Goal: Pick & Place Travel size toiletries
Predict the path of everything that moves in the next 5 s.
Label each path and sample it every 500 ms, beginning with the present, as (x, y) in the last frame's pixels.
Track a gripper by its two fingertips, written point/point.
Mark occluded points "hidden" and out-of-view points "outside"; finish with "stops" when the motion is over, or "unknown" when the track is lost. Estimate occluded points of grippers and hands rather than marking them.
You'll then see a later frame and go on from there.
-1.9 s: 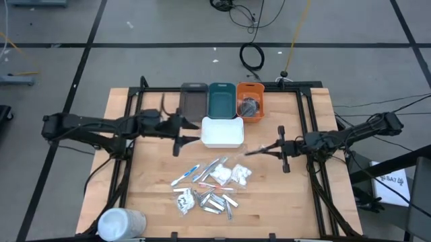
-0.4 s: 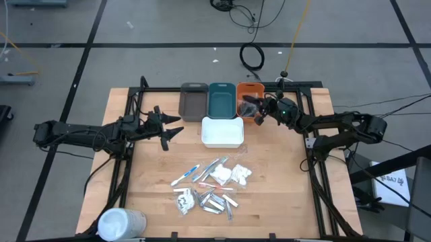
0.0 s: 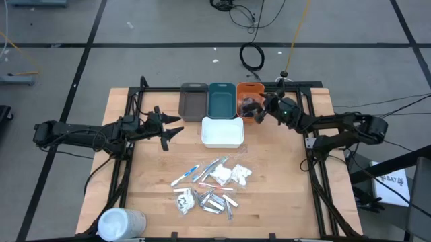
robot's left gripper: (182, 118)/(185, 127) (182, 118)/(185, 127) (182, 118)/(185, 127) (182, 118)/(184, 127) (182, 116)/(184, 125) (182, 116)/(184, 124) (187, 131)/(190, 139) (181, 169)/(185, 176) (178, 174)/(183, 181) (177, 176)/(182, 183) (180, 177)/(180, 179)
robot's right gripper: (253, 98)/(259, 92) (251, 101)/(257, 94) (255, 140)/(251, 133) (272, 158)/(265, 150) (281, 161)/(274, 154) (270, 146)/(267, 137) (269, 145)/(267, 137) (269, 144)/(267, 136) (269, 137)/(268, 128) (269, 137)/(268, 128) (268, 141)/(267, 132)

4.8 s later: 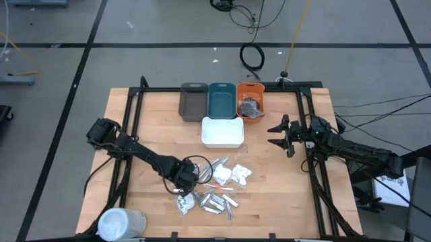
blue and white toothbrush: (185, 175) (190, 167) (195, 158) (204, 155) (196, 109) (192, 87) (192, 88) (192, 92) (194, 99) (195, 104) (195, 104)
robot's left gripper: (178, 177)/(181, 182) (180, 175)/(181, 175) (191, 157)/(191, 158) (208, 159)/(208, 159) (197, 112)/(198, 113) (191, 91)/(191, 91) (191, 97)/(192, 97) (191, 97)/(193, 97) (188, 97)/(197, 100) (196, 100)/(204, 105) (211, 129)/(214, 138)

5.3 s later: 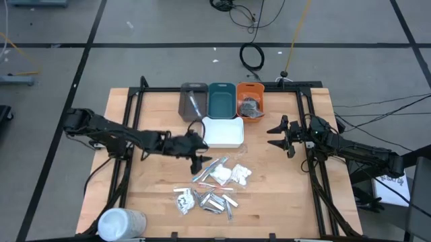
wrapped light blue toothbrush: (207, 169) (207, 169) (207, 169) (207, 169) (207, 169) (206, 168) (206, 160) (207, 156) (206, 151) (197, 124) (188, 93)
robot's left gripper: (210, 148)/(212, 158) (206, 162)/(209, 170) (205, 166)/(207, 173) (203, 166)/(206, 173) (202, 167)/(205, 173) (203, 170)/(203, 170) (201, 163)/(201, 163) (205, 153)/(205, 154) (208, 155)/(209, 155) (202, 126)/(202, 127) (186, 90)/(187, 91)

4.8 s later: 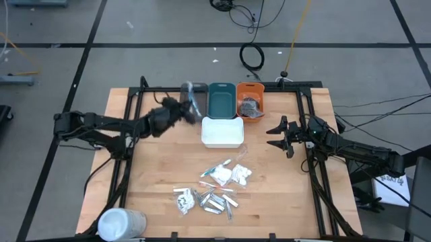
wrapped light blue toothbrush: (190, 96) (185, 89) (189, 95) (193, 99) (196, 100) stops
clear bag of white items: (185, 201) (185, 201) (185, 201) (185, 201) (185, 201) (185, 201) (185, 201) (185, 201) (185, 202) (198, 166) (215, 135)
robot's left gripper: (192, 99)/(192, 100) (187, 92)/(187, 92) (195, 93)/(196, 93) (190, 95)/(196, 97) (200, 100)/(207, 104) (207, 148)/(207, 158) (185, 186)/(189, 196) (184, 193)/(189, 202) (185, 197)/(187, 201) (199, 171)/(199, 171) (218, 126)/(219, 127)

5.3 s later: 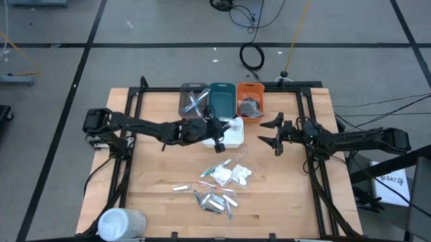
clear bag of white items: (232, 125) (234, 124) (235, 124) (233, 117) (231, 109) (228, 104) (225, 105) (220, 114) stops
robot's left gripper: (232, 122)/(232, 123) (235, 121)/(236, 122) (235, 122)/(236, 123) (236, 124)/(237, 125) (221, 106)/(226, 116) (207, 105)/(214, 117) (200, 106)/(208, 116) (200, 107)/(208, 116) (204, 128)/(209, 138) (205, 159)/(208, 170) (207, 165)/(209, 176)
robot's right gripper: (258, 135)/(259, 123) (244, 131)/(246, 118) (236, 132)/(236, 120) (236, 126)/(236, 125) (238, 117)/(238, 117) (229, 99)/(229, 99) (225, 101)/(226, 97) (224, 100)/(228, 91) (231, 119)/(230, 106) (245, 152)/(238, 140) (257, 156)/(249, 144)

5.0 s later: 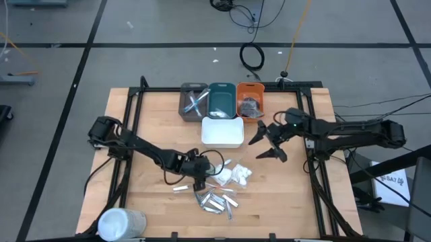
wrapped teal toothbrush: (215, 168) (216, 168) (215, 165) (207, 154) (201, 142) (195, 115) (191, 89) (191, 92) (191, 93) (193, 97) (194, 99)
robot's left gripper: (207, 165)/(209, 176) (206, 164)/(209, 174) (205, 168)/(205, 169) (201, 161)/(202, 162) (193, 146)/(193, 146) (190, 114)/(191, 114) (190, 100)/(191, 100) (189, 101)/(191, 102) (189, 101)/(191, 102) (188, 101)/(196, 104) (214, 129)/(216, 140)
robot's right gripper: (257, 156)/(249, 144) (267, 157)/(258, 144) (272, 159)/(263, 146) (272, 157)/(264, 144) (268, 149)/(262, 136) (266, 146)/(260, 133) (265, 143)/(260, 130) (264, 144)/(259, 131) (264, 144)/(259, 131) (266, 141)/(262, 128) (275, 149)/(268, 136)

